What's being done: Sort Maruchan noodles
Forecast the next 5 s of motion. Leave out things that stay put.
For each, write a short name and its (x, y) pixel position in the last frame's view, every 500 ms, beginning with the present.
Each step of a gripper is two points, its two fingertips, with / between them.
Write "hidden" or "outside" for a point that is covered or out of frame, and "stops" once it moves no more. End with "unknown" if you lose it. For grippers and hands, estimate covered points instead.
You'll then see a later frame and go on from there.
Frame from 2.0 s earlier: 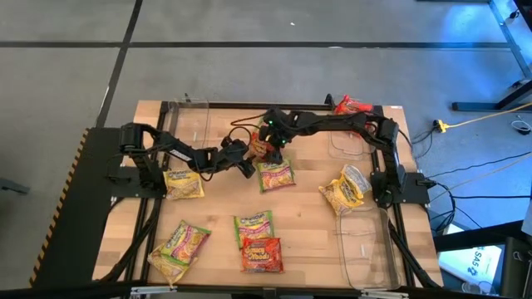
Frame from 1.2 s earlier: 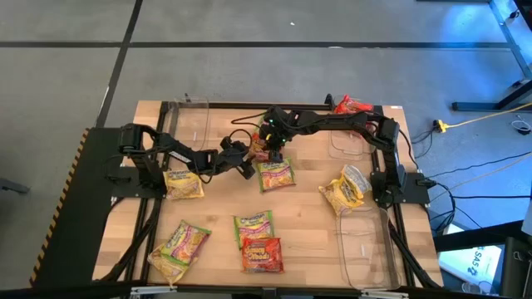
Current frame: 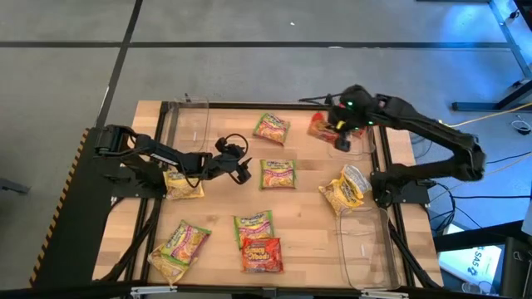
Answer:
red noodle packet: (324, 129) (346, 121) (351, 128) (350, 131) stops
red noodle packet: (262, 254) (262, 254) (262, 254) (262, 254) (262, 254) (262, 254) (262, 254) (266, 254) (271, 255) (274, 256) (275, 257)
robot's left gripper: (246, 149)/(252, 158) (246, 149)/(252, 158) (246, 149)/(252, 158) (246, 150)/(253, 159) (256, 173)/(259, 185) (249, 213)/(250, 226) (241, 247)/(241, 259) (247, 259)/(247, 271) (256, 240)/(258, 252) (256, 242)/(257, 255) (248, 263)/(248, 274)
robot's right gripper: (328, 129)/(328, 129) (351, 126)/(351, 126) (347, 130)/(347, 130) (352, 128)/(355, 121) (332, 150)/(335, 140) (304, 198)/(303, 186) (290, 232)/(287, 219) (286, 242)/(284, 228) (286, 244)/(286, 231) (285, 245)/(286, 233) (280, 250)/(282, 239)

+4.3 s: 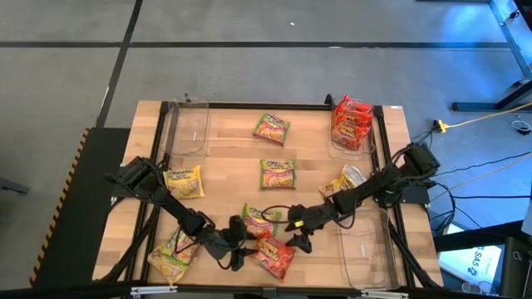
red noodle packet: (274, 255) (274, 256) (275, 258) (276, 259) (275, 257) (275, 255) (277, 251) (287, 232) (308, 192) (327, 149) (319, 149)
robot's left gripper: (257, 240)/(258, 252) (247, 261)/(247, 272) (254, 257)/(255, 268) (255, 253)/(256, 264) (256, 250)/(258, 261) (259, 246)/(260, 258) (259, 248)/(259, 260) (261, 231)/(262, 245) (263, 225)/(265, 238) (267, 215)/(269, 228) (269, 209)/(271, 221)
robot's right gripper: (285, 246)/(286, 233) (283, 246)/(286, 235) (281, 255)/(282, 244) (282, 260)/(283, 249) (273, 252)/(276, 242) (275, 252)/(276, 246) (277, 249)/(277, 249) (289, 229)/(289, 229) (312, 189)/(312, 189) (333, 144)/(333, 144) (330, 139)/(331, 138)

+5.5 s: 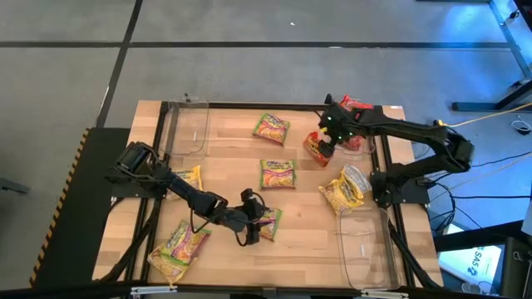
red noodle packet: (318, 149) (319, 149) (319, 147) (320, 139) (339, 136) (353, 138) (355, 140) stops
robot's left gripper: (270, 210)/(271, 222) (270, 209)/(272, 221) (270, 208)/(272, 220) (271, 208)/(272, 220) (271, 208)/(272, 220) (271, 207)/(272, 220) (271, 206)/(273, 218) (271, 206)/(273, 218) (271, 206)/(273, 218) (271, 208)/(272, 220) (256, 199)/(258, 211)
robot's right gripper: (319, 148)/(329, 136) (316, 150)/(325, 138) (317, 151)/(321, 144) (319, 144)/(320, 143) (344, 129)/(345, 127) (353, 137)/(353, 135) (353, 142)/(353, 139) (355, 140)/(356, 130) (356, 141)/(358, 129) (353, 137)/(358, 126) (313, 178)/(312, 165)

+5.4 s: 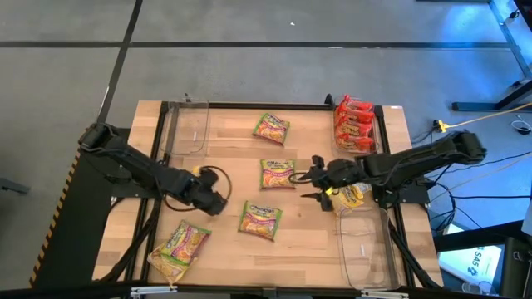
yellow noodle packet: (184, 184) (184, 184) (203, 188) (221, 193) (225, 195) (224, 196) (226, 197) (228, 195) stops
robot's left gripper: (207, 190)/(216, 196) (179, 182)/(190, 186) (210, 189)/(218, 196) (235, 188)/(239, 198) (216, 199)/(221, 209) (216, 204)/(221, 214) (217, 203)/(221, 213) (220, 201)/(224, 211) (221, 201)/(226, 211) (224, 201)/(228, 211) (224, 204)/(228, 214)
robot's right gripper: (300, 196)/(298, 182) (292, 198)/(290, 185) (292, 199)/(290, 185) (285, 197)/(283, 184) (256, 191)/(257, 172) (232, 189)/(234, 174) (231, 199)/(233, 185) (235, 198)/(238, 185) (233, 200)/(236, 188) (229, 200)/(231, 188) (230, 194)/(230, 190)

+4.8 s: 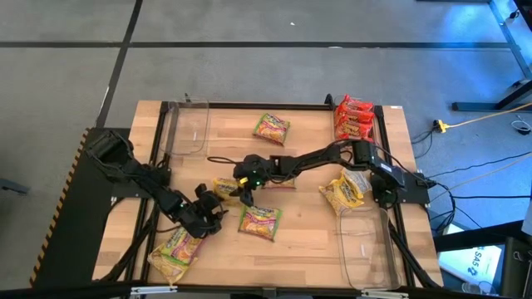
yellow noodle packet: (228, 190) (231, 191) (246, 186) (289, 190) (332, 197) (354, 214) (359, 223) stops
robot's left gripper: (225, 201)/(228, 211) (223, 207)/(226, 218) (225, 205)/(227, 216) (233, 202)/(235, 213) (240, 197)/(242, 208) (240, 197)/(242, 208) (241, 194)/(243, 206) (243, 190)/(245, 201) (243, 191)/(245, 203) (243, 192)/(245, 204) (247, 189)/(248, 201)
robot's right gripper: (230, 195)/(230, 189) (233, 193)/(233, 188) (247, 188)/(247, 183) (292, 194)/(291, 188) (340, 200)/(339, 195) (359, 220)/(357, 215) (364, 229)/(363, 223) (360, 228)/(360, 222) (360, 229)/(361, 221) (367, 224)/(369, 211) (353, 208)/(358, 196)

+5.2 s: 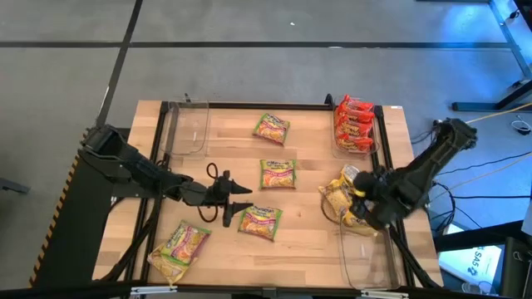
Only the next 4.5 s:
yellow noodle packet: (341, 196) (341, 196) (337, 197) (330, 198) (321, 201) (311, 205) (304, 208) stops
robot's left gripper: (253, 193)/(254, 204) (255, 196)/(256, 208) (257, 191)/(258, 202) (258, 191)/(258, 202) (258, 191)/(258, 202) (260, 188)/(261, 199) (276, 181)/(280, 193) (290, 187)/(295, 197) (290, 196)/(293, 208) (289, 199)/(293, 211)
robot's right gripper: (349, 193)/(356, 182) (346, 184)/(353, 175) (340, 190)/(346, 181) (329, 191)/(333, 185) (322, 189)/(322, 189) (307, 198)/(307, 198) (303, 198)/(303, 198) (302, 198)/(302, 198) (308, 194)/(310, 181) (306, 204)/(310, 188)

